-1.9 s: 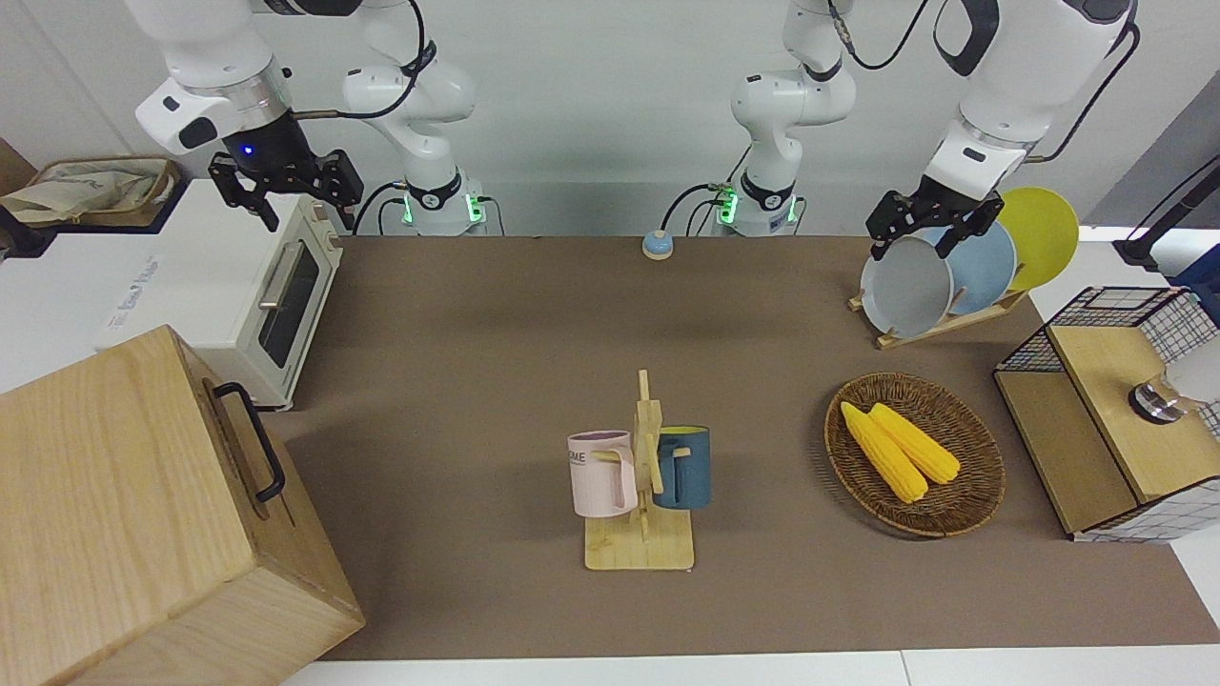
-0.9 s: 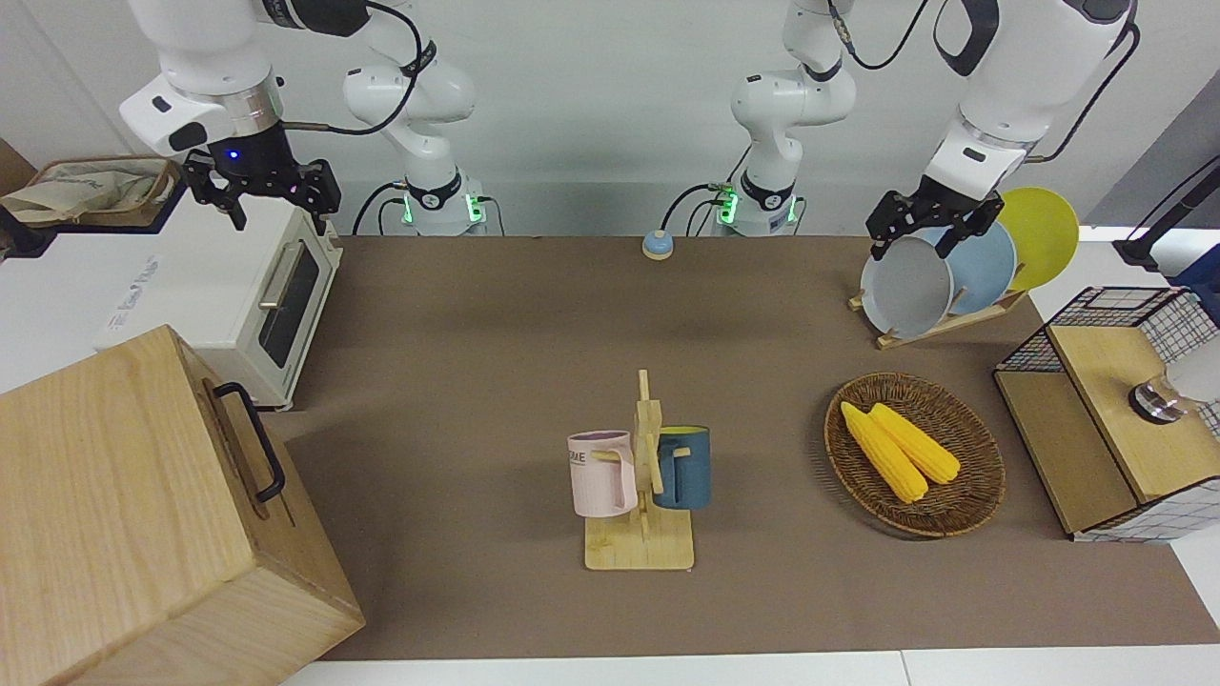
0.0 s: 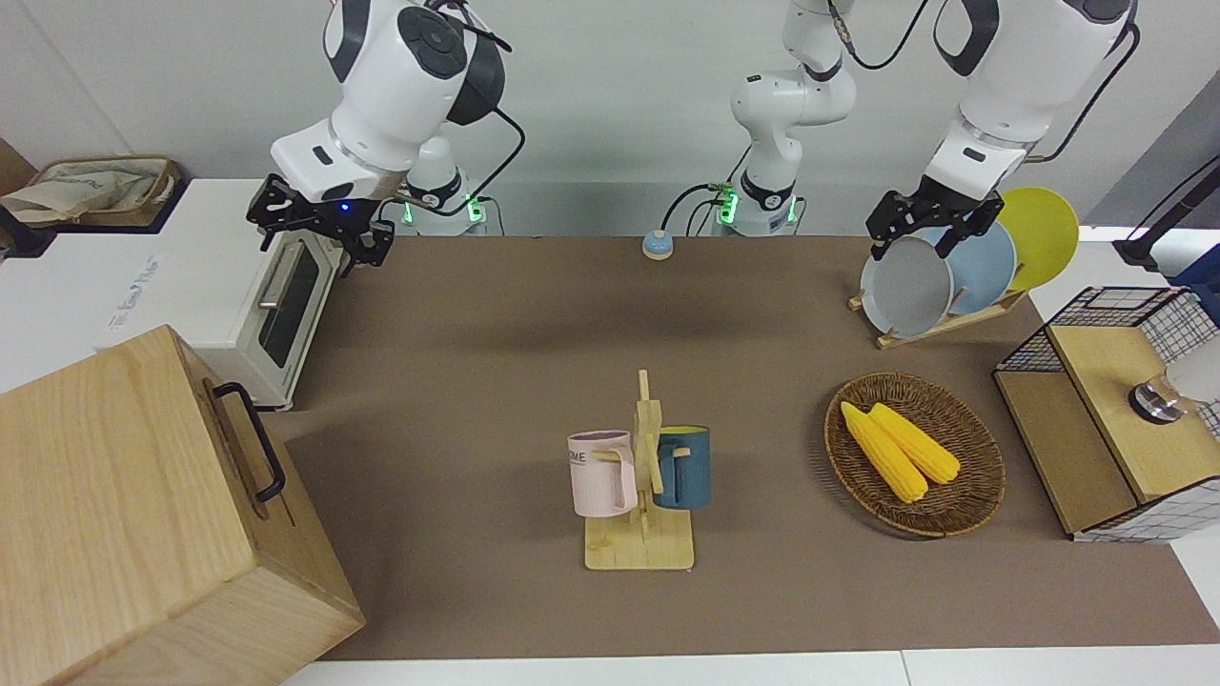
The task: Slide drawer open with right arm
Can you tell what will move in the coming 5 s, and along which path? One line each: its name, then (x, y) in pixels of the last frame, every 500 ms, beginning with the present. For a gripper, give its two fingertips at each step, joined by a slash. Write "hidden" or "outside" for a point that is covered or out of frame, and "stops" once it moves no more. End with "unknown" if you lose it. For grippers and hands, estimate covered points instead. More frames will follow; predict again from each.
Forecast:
robot's right gripper: (268, 247)/(341, 272) (263, 261)/(330, 293) (260, 277)/(324, 310) (278, 293)/(331, 326) (289, 313)/(330, 347) (274, 347)/(311, 378) (260, 373)/(289, 402) (243, 376)/(275, 408) (247, 411)/(284, 437) (246, 428)/(268, 443) (241, 439)/(249, 445)

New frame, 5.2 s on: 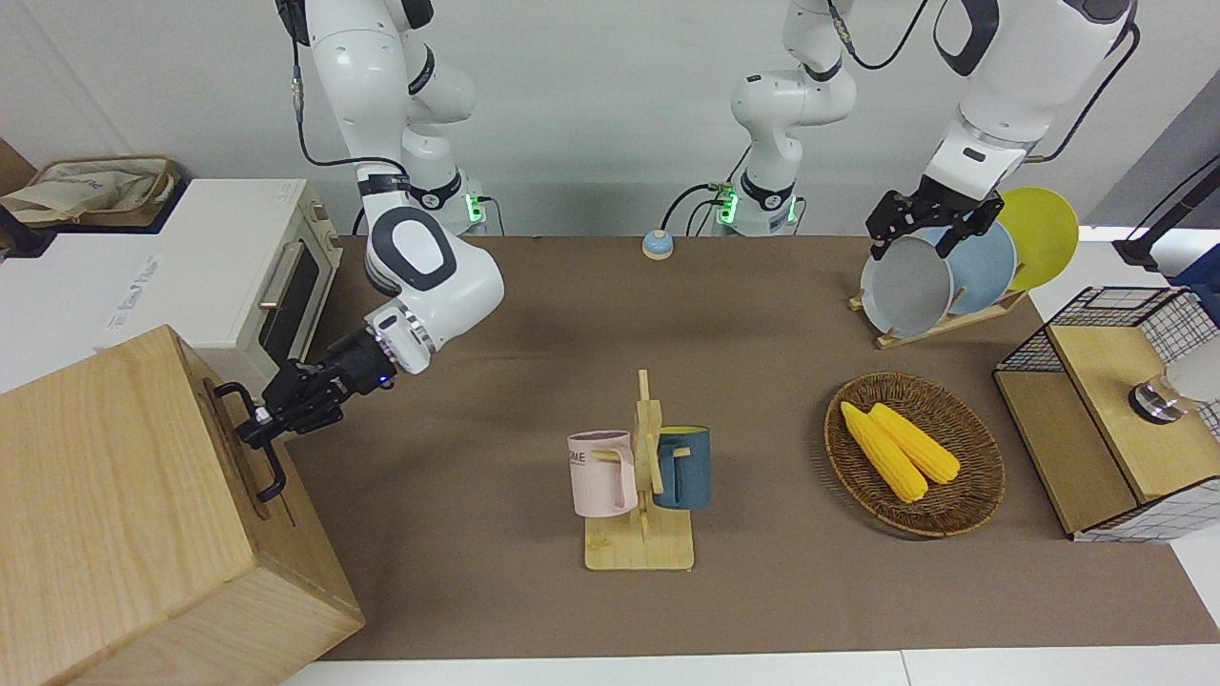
wooden drawer with black handle: (137, 513) (171, 496) (204, 479) (233, 465) (258, 452) (283, 440) (306, 427) (329, 417) (339, 412) stops
small green box: hidden hidden (236, 444) (253, 435) (280, 421) (306, 407) (330, 394) (354, 383) (366, 377) stops
robot's right gripper: (242, 439)/(249, 444) (270, 423)/(277, 429) (315, 400)/(321, 406) (344, 384)/(349, 391) (374, 369)/(378, 376) (396, 358)/(400, 364) (419, 346)/(422, 353) (443, 333)/(446, 340) (453, 327)/(455, 334) (453, 326)/(455, 334) (455, 296)/(466, 334)

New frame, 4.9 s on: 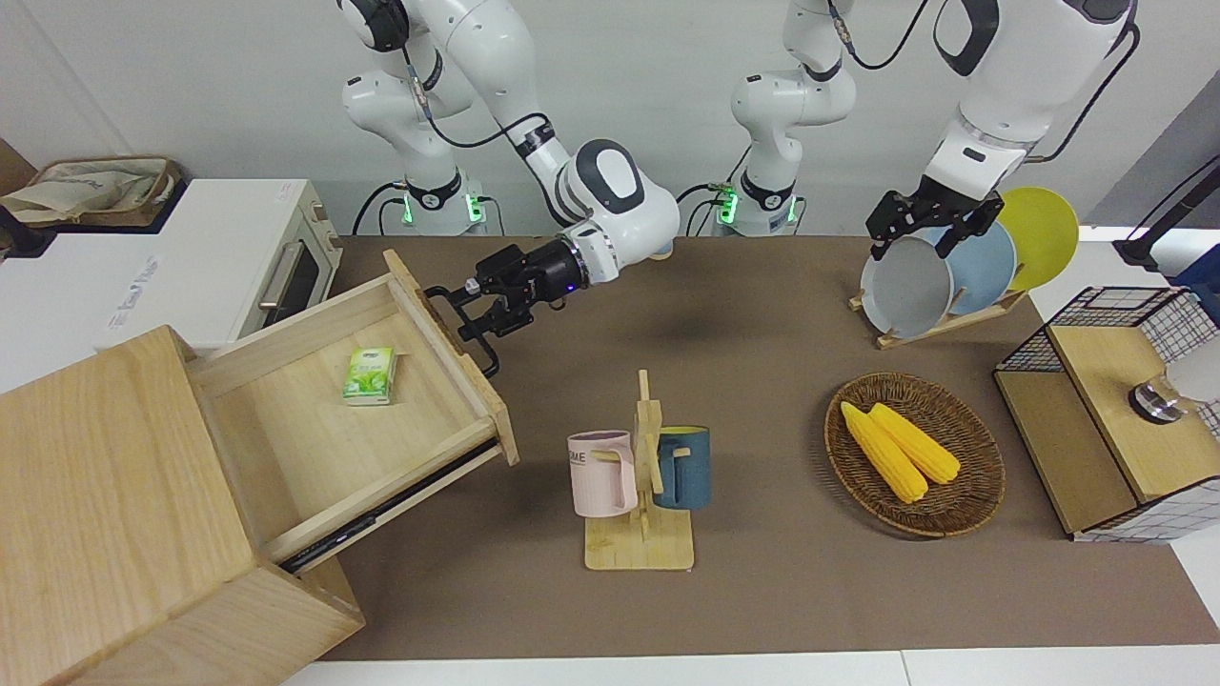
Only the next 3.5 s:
robot's right gripper: (453, 305)/(461, 334) (458, 289)/(472, 333) (479, 281)/(499, 325) (494, 266)/(535, 305) (478, 264)/(533, 294) (421, 252)/(487, 270) (358, 252)/(429, 257) (306, 254)/(377, 259)

